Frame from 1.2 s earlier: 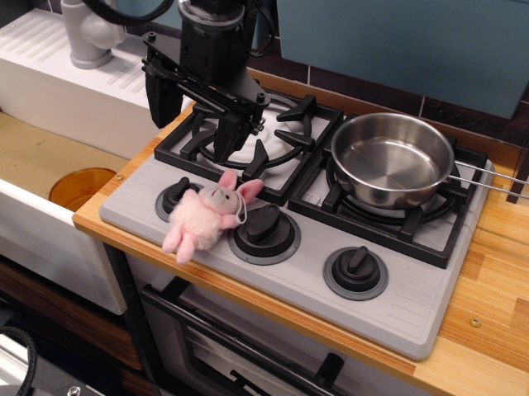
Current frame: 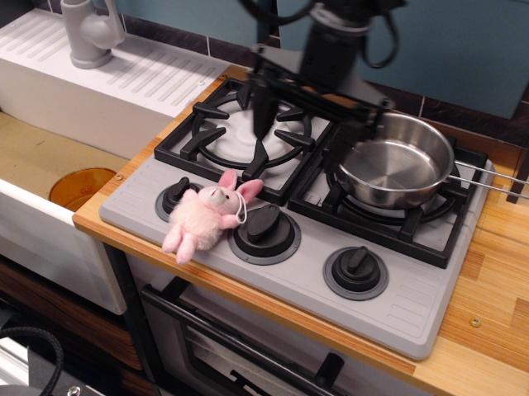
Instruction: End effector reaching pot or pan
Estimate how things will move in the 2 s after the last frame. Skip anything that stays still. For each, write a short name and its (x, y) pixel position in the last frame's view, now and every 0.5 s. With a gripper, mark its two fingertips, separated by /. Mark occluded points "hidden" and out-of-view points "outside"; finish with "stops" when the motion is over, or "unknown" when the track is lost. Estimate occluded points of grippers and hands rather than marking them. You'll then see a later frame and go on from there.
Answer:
black robot gripper: (260, 139)/(329, 172) (310, 133)/(378, 164) (308, 135)/(372, 165) (299, 144)/(358, 172) (309, 152)/(366, 177)

